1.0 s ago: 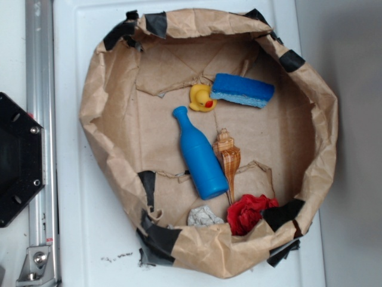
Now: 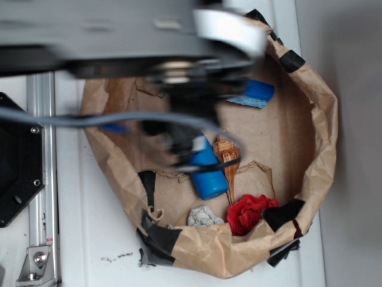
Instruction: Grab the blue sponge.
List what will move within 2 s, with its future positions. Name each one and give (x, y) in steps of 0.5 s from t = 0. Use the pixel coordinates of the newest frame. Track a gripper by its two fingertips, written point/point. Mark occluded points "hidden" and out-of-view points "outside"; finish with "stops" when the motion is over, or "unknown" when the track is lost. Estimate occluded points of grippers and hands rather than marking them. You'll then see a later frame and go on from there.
blue sponge: (242, 90) hidden hidden (243, 87) (252, 103)
orange spiral seashell: (227, 159) (227, 161) (227, 170) stops
black robot gripper: (192, 111)/(192, 42) (240, 118)/(243, 65) (238, 108)/(240, 77) (243, 102)/(244, 73) (251, 121)/(252, 85)

